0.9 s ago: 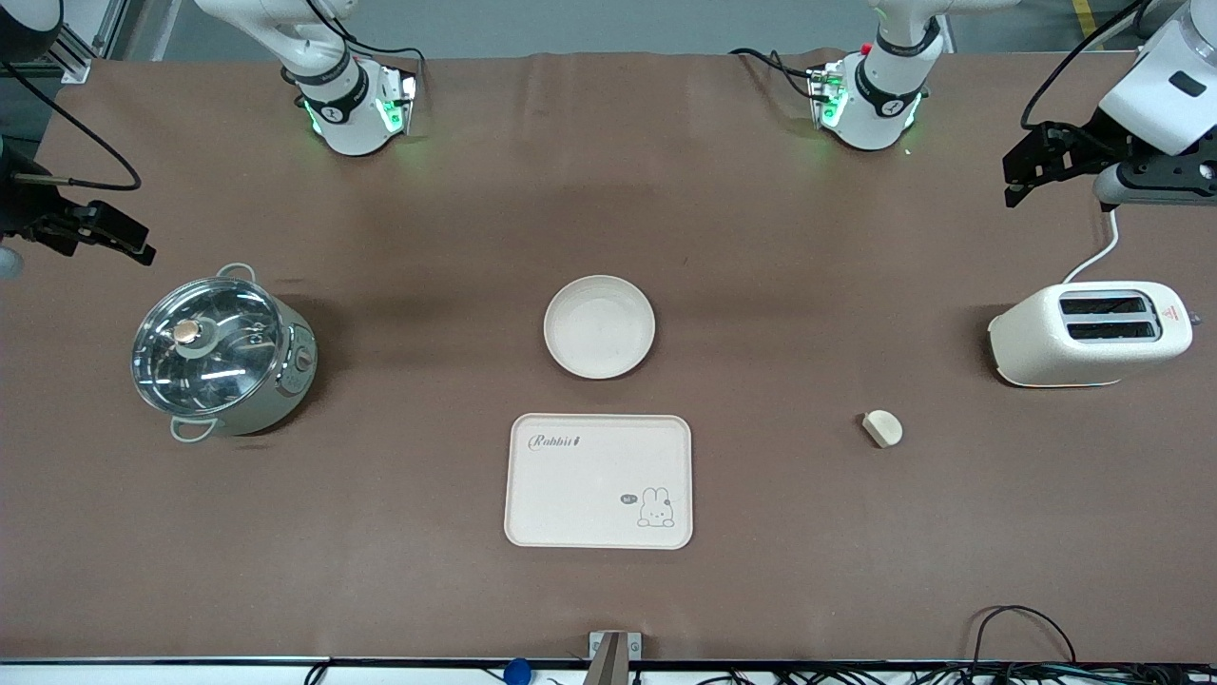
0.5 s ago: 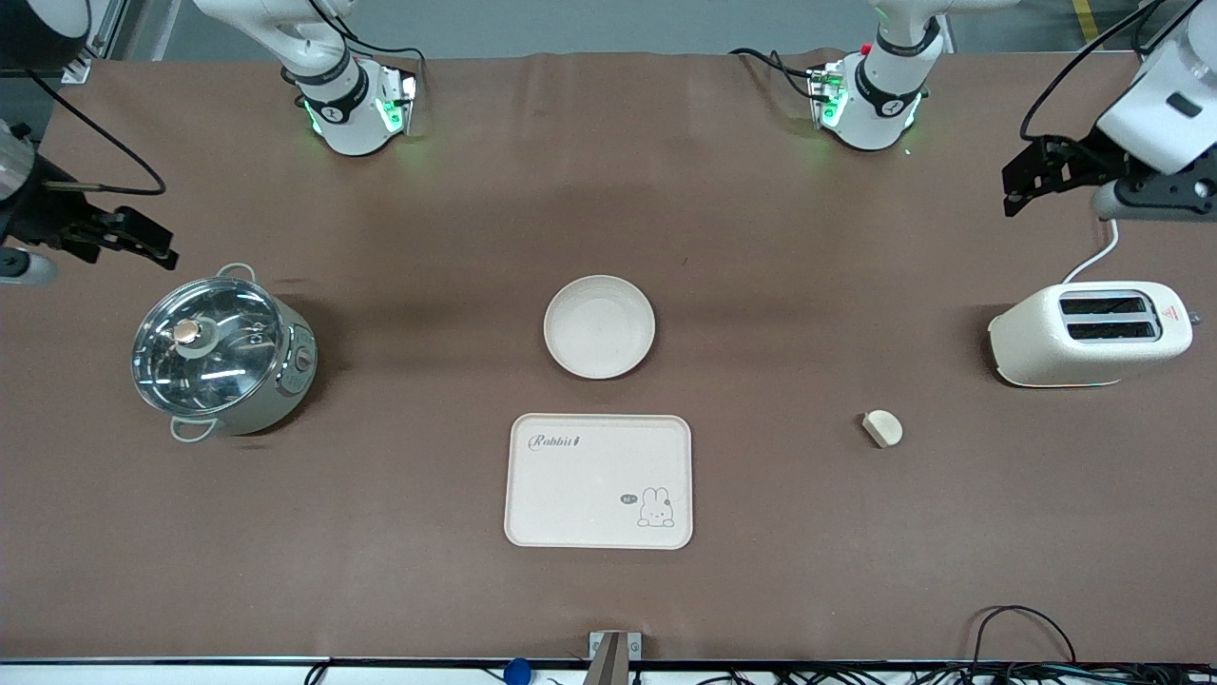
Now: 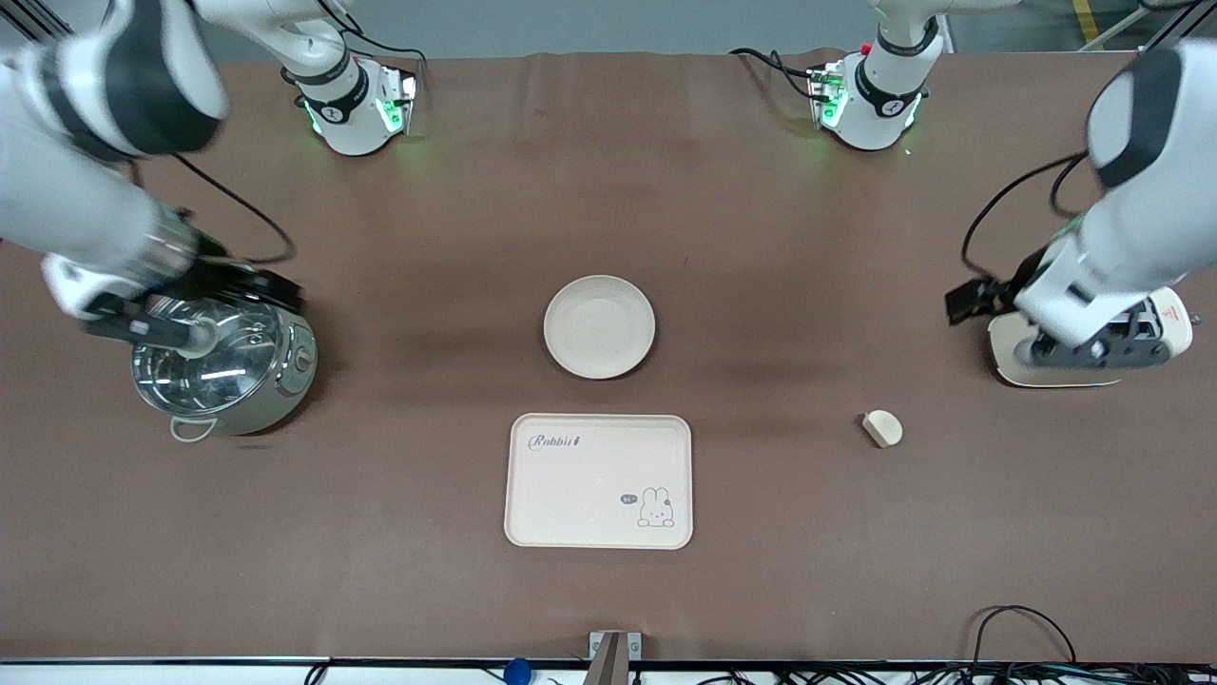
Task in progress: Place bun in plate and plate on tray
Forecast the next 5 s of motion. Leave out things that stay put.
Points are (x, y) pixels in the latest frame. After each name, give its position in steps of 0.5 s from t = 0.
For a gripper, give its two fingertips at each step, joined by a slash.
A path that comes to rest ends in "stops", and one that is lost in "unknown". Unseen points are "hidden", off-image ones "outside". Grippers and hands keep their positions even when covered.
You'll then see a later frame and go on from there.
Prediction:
round cream plate: (599, 325) (599, 325) (599, 325) (599, 325) (599, 325) (599, 325) (599, 326) (595, 328) (591, 335) (593, 344) (595, 374)
small white bun: (882, 428) (882, 428) (882, 428) (874, 427) (863, 425) (770, 402) (662, 359) (627, 344) hidden hidden (629, 392)
robot's left gripper: (956, 317)/(1028, 317) (890, 412)/(945, 400) (860, 441)/(907, 426) (879, 440)/(911, 430) (860, 436)/(877, 429) (759, 413)/(776, 403) (655, 365)/(671, 354) (626, 341)/(643, 330) (612, 355)/(646, 329) (662, 397)/(707, 367) (835, 432)/(898, 411)
robot's right gripper: (234, 299)/(295, 307) (433, 335)/(485, 345) (493, 333)/(541, 339) (527, 301)/(575, 304) (532, 315)/(578, 318) (526, 324)/(571, 330) (532, 328)/(573, 334) (538, 328)/(553, 331) (544, 328)/(547, 328) (541, 327)/(543, 327) (541, 357)/(543, 358)

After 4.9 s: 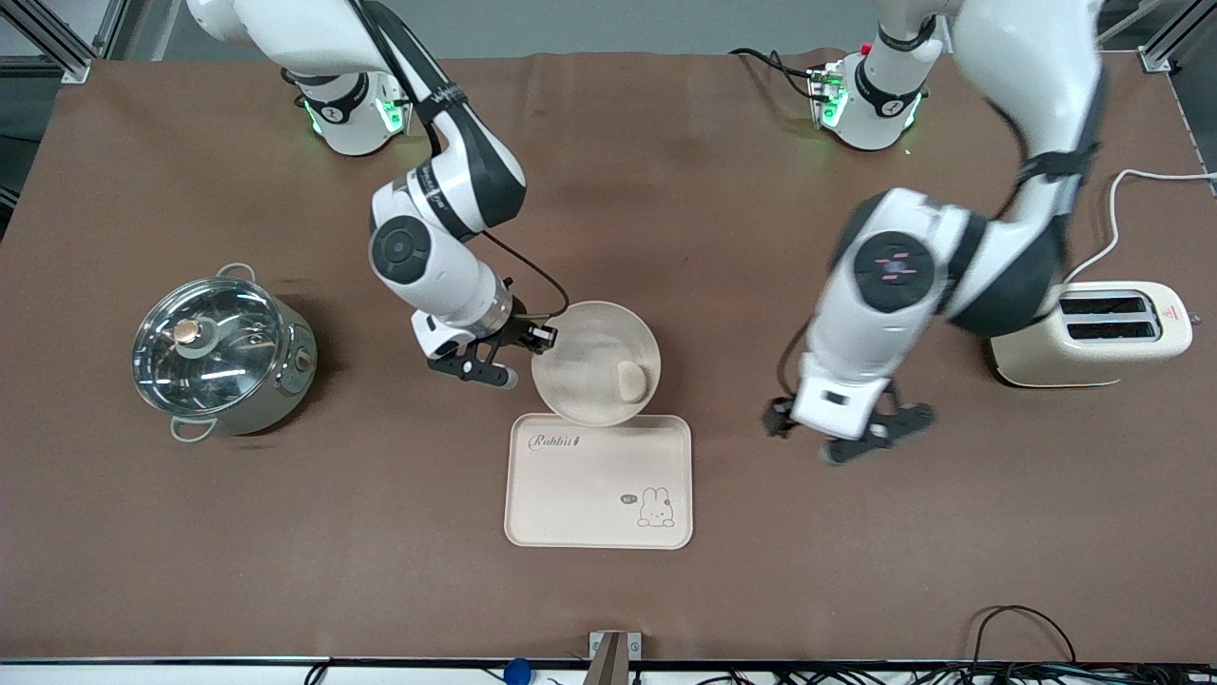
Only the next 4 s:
round cream plate: (595, 363) (595, 404) (594, 444) (594, 481) stops
small white bun: (629, 381) (627, 422) (626, 464) (624, 502) stops
robot's left gripper: (782, 431)/(840, 407) (935, 379)/(1014, 366) (995, 293)/(1080, 293) (1000, 223)/(1084, 224) (1002, 219)/(1086, 220) (999, 228)/(1083, 230) stops
robot's right gripper: (538, 347)/(541, 347) (543, 411)/(545, 412) (553, 451)/(555, 452) (544, 456)/(546, 457) (546, 458)/(549, 459) (543, 455)/(565, 466) (512, 449)/(553, 471) (370, 426)/(420, 450) (171, 343)/(238, 355)

